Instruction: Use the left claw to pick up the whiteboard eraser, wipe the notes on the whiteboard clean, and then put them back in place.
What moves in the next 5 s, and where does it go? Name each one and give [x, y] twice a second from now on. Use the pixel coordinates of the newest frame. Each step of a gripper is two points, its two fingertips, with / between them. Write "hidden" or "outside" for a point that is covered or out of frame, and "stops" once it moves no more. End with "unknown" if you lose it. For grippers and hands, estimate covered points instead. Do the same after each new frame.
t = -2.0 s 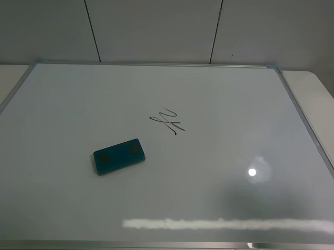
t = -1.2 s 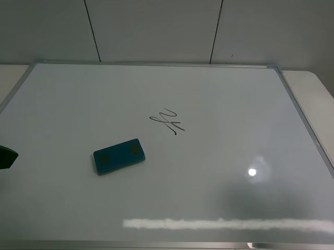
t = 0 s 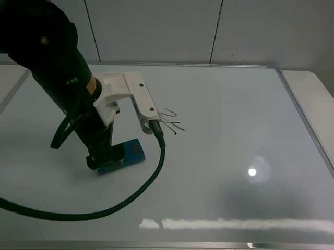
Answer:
blue whiteboard eraser: [119, 156] [119, 156] [119, 156] [119, 156] [121, 152] [130, 136] [139, 121] [146, 113] [148, 116] [155, 122] [176, 136]
black robot gripper: [112, 169]/[100, 154] [125, 173]/[114, 152] [122, 171]/[113, 149] [122, 173]/[112, 149] [123, 164]/[115, 146] [134, 146]/[124, 131] [146, 129]/[133, 115] [153, 121]/[139, 107] [155, 123]/[141, 110] [162, 128]/[148, 116] [184, 144]/[169, 130]

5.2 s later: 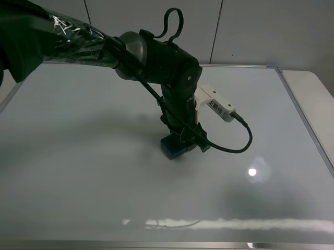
blue whiteboard eraser: [183, 141] [171, 121] [145, 104] [97, 86] [49, 68] [51, 90] [54, 112] [56, 134] [58, 136] stops
black robot gripper: [191, 148]/[175, 134] [178, 128]/[164, 115] [152, 108]/[138, 98] [107, 91]/[88, 81] [61, 74]/[38, 64] [63, 95]/[40, 86] [66, 115]/[43, 108] [68, 136]/[46, 131] [78, 138]/[38, 134] [70, 116]/[22, 115] outside

